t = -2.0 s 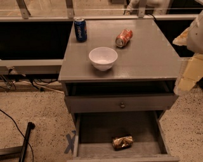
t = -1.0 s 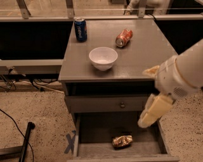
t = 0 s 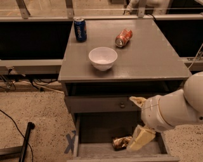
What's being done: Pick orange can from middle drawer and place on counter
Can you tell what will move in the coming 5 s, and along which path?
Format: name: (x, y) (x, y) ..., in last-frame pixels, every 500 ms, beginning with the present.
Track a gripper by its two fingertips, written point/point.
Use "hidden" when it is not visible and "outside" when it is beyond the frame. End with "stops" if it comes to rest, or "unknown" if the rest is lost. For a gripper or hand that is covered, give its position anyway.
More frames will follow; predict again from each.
white robot gripper with yellow fingers: (130, 98)/(129, 150) (132, 103)/(137, 153) (128, 104)/(135, 152) (123, 108)/(131, 151) (118, 116)/(124, 150) (112, 124)/(117, 148) (111, 131)/(113, 144) (110, 122)/(117, 153) (115, 118)/(124, 156) (119, 118)/(130, 153) (122, 121)/(130, 148)

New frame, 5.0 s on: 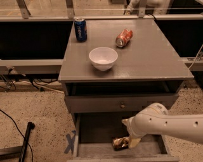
white robot gripper with yellow fingers: (122, 121)/(130, 148) (123, 118)/(134, 152) (122, 118)/(134, 154) (121, 121)/(132, 157) (120, 124)/(131, 159) (120, 127)/(129, 156) (120, 130)/(128, 153) (119, 123)/(131, 159) (120, 126)/(129, 155) (120, 130)/(128, 151) (121, 131)/(128, 150)

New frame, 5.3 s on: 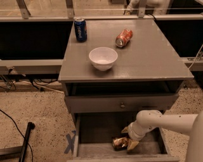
dented orange-gold can: (122, 142) (123, 143) (121, 141) (123, 138) (123, 137) (129, 130) (131, 128) (134, 124) (148, 109) (160, 87) (161, 73)
white robot gripper with yellow fingers: (121, 132)/(128, 150) (122, 134)/(127, 149) (121, 134)/(125, 147) (121, 131)/(126, 146) (121, 129)/(128, 145) (126, 122)/(134, 137) (128, 119)/(137, 134) (131, 114)/(140, 131) (144, 100)/(153, 117) (156, 77)/(165, 96) (158, 63)/(166, 82)

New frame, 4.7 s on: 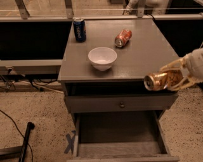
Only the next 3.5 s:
dented orange-gold can: (163, 80) (159, 69) (155, 58) (151, 53) (151, 57) stops
white robot gripper with yellow fingers: (160, 70)/(169, 89) (157, 60)/(165, 78) (154, 50)/(161, 67) (150, 46)/(157, 62) (149, 50)/(155, 65) (148, 50)/(155, 68) (146, 46)/(157, 72) (150, 38)/(165, 72)

